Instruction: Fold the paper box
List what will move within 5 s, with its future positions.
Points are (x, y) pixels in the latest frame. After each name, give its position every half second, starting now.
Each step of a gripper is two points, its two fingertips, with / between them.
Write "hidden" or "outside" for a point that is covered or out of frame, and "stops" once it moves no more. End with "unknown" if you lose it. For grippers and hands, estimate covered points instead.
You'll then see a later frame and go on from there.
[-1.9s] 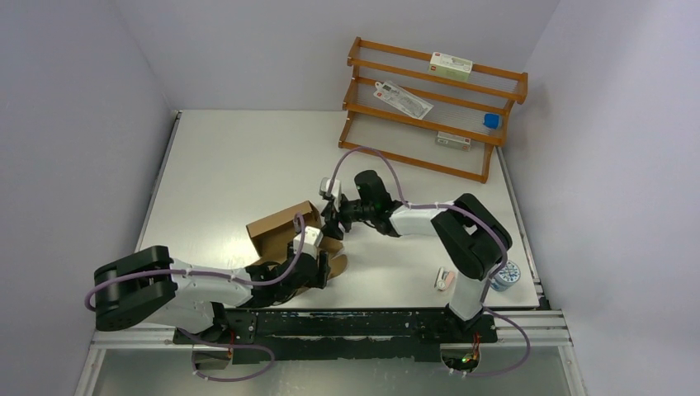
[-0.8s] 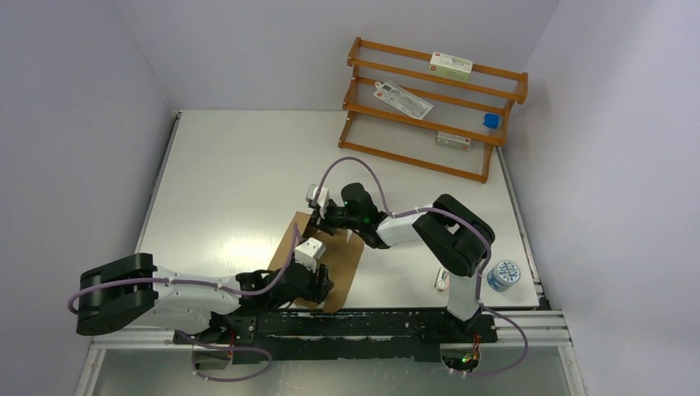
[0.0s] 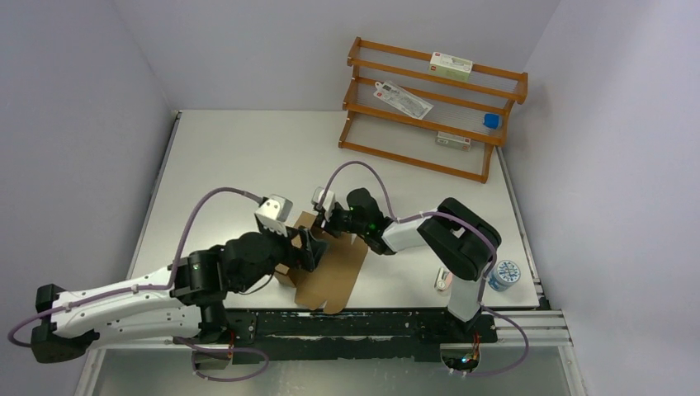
robot's left gripper: (299, 230)/(328, 240) (284, 215)/(313, 217) (306, 225)/(329, 228) (305, 222)/(328, 225) (293, 200)/(321, 204) (292, 203)/(320, 208) (297, 206)/(322, 208) (290, 206)/(317, 207) (293, 213)/(318, 214) stops
robot's right gripper: (311, 222)/(312, 221) (315, 224)/(315, 222) (320, 220)/(321, 218) (322, 217)/(323, 216) (319, 221)/(332, 206) (339, 215)/(361, 204) (340, 227)/(358, 220) (322, 198)/(338, 197) (319, 207)/(327, 208) stops

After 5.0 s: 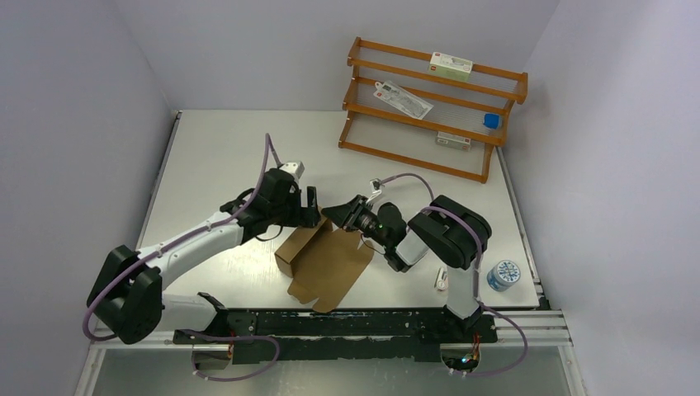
brown cardboard box: (323, 261) (322, 260) (322, 259) (322, 259) (322, 259) (324, 258) (326, 251) (307, 233) (313, 226) (322, 224) (321, 225)
robot's left gripper: (293, 215)/(320, 217) (286, 209)/(314, 214) (294, 214)/(323, 224) (307, 212)/(333, 226) (309, 213)/(325, 223) (314, 216)/(319, 219) (306, 210)/(307, 210) (282, 217)/(283, 216) (291, 222)/(294, 220) (279, 218)/(296, 208) (251, 186)/(281, 183)
robot's right gripper: (323, 210)/(326, 210) (314, 198)/(325, 198) (340, 202)/(362, 200) (366, 211)/(390, 210) (374, 211)/(398, 211) (378, 209)/(402, 211) (380, 203)/(405, 202) (376, 189)/(403, 184) (369, 198)/(394, 190) (343, 204)/(366, 191) (329, 215)/(349, 203)

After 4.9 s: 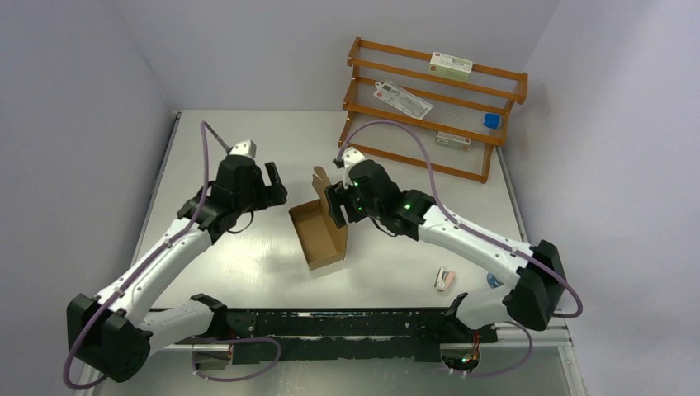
brown cardboard box: (322, 224) (320, 226) (326, 215) (325, 203) (324, 200) (324, 200) (324, 200) (324, 200) (323, 197) (320, 201) (319, 202)
robot's left gripper: (257, 197)/(285, 191) (237, 186)/(268, 188) (225, 184)/(257, 184) (230, 187)/(261, 189) (240, 188)/(269, 193) (252, 171)/(278, 177) (264, 178)/(285, 185) (276, 188)/(288, 193) (284, 191)/(286, 192) (278, 188)/(283, 190) (270, 187)/(284, 193)
robot's right gripper: (330, 212)/(352, 200) (332, 210)/(339, 204) (331, 194)/(331, 193) (325, 178)/(325, 174) (347, 176)/(355, 154) (372, 183)/(387, 168) (361, 187)/(372, 173) (358, 183)/(362, 177) (357, 185)/(358, 185) (355, 189)/(355, 189) (354, 191)/(354, 191)

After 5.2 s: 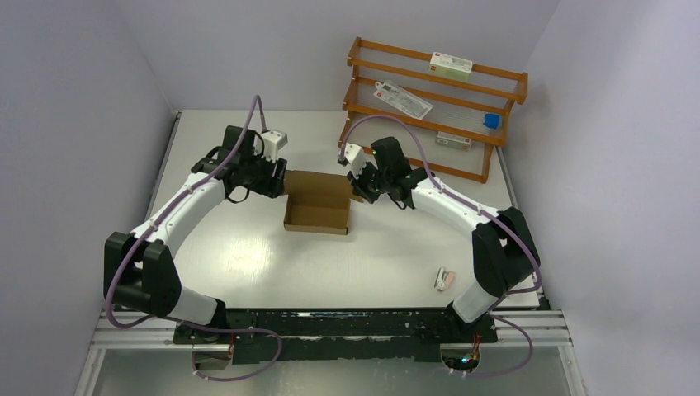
brown cardboard box: (318, 202) (317, 203) (315, 205) (313, 209) (319, 209) (322, 210) (323, 218) (327, 225) (329, 223) (327, 212) (326, 201)
robot's left gripper: (268, 184)/(284, 191) (273, 184)/(282, 189) (278, 189)/(279, 190) (279, 200)/(280, 200) (286, 206)/(287, 206) (293, 203)/(294, 203) (295, 219)/(296, 219) (295, 225)/(296, 225) (298, 224)/(299, 224) (292, 213)/(293, 213) (288, 210)/(289, 210)
robot's right gripper: (354, 192)/(354, 191) (353, 193)/(353, 193) (351, 195)/(351, 195) (347, 197)/(347, 197) (348, 192)/(348, 192) (350, 193)/(350, 193) (353, 210)/(353, 210) (338, 209)/(358, 205) (333, 209)/(363, 201) (338, 199)/(369, 190) (337, 181)/(366, 172)

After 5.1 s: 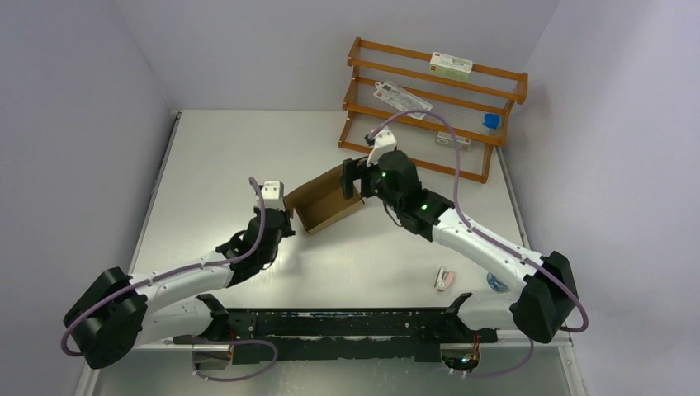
brown cardboard box: (326, 199) (334, 199) (339, 199) (341, 199) (341, 198) (341, 197) (339, 199) (336, 207) stops
robot's left gripper: (288, 210)/(289, 210) (299, 196)/(300, 196) (302, 197)/(303, 197) (304, 198)/(305, 198) (308, 193)/(308, 193) (313, 190)/(313, 190) (313, 193)/(314, 193) (308, 203)/(309, 203) (305, 212)/(306, 212) stops
robot's right gripper: (340, 177)/(369, 168) (360, 182)/(380, 170) (365, 183)/(376, 174) (369, 182)/(373, 179) (370, 185)/(371, 184) (369, 187)/(370, 187) (368, 189)/(369, 189) (362, 201)/(365, 201) (354, 209)/(372, 206) (354, 196)/(382, 194) (349, 182)/(377, 181)

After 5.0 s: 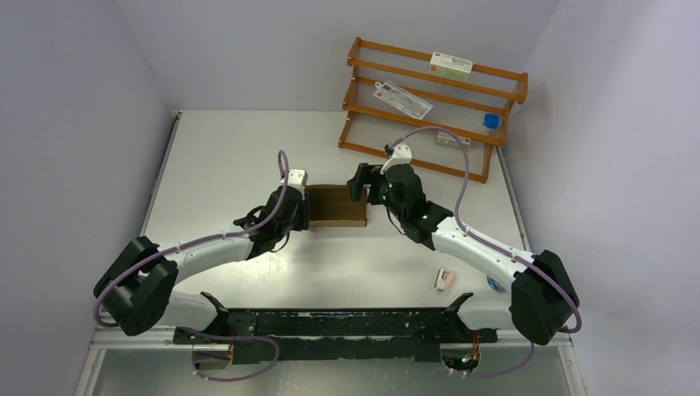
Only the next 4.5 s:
brown cardboard box: (336, 206) (336, 206) (335, 210) (335, 225) (332, 234) (326, 243) (327, 250) (327, 247) stops
robot's left gripper: (302, 212)/(311, 213) (291, 203)/(308, 205) (283, 197)/(299, 197) (293, 196)/(308, 196) (294, 211)/(308, 211) (286, 231)/(300, 231) (284, 230)/(299, 229) (272, 233)/(287, 232) (283, 256)/(296, 253) (294, 248)/(303, 246)
robot's right gripper: (349, 181)/(377, 180) (343, 160)/(370, 157) (343, 182)/(364, 177) (350, 209)/(370, 203) (351, 207)/(372, 201) (324, 231)/(341, 219) (326, 247)/(344, 234) (321, 241)/(342, 227) (348, 221)/(369, 214) (348, 231)/(361, 228)

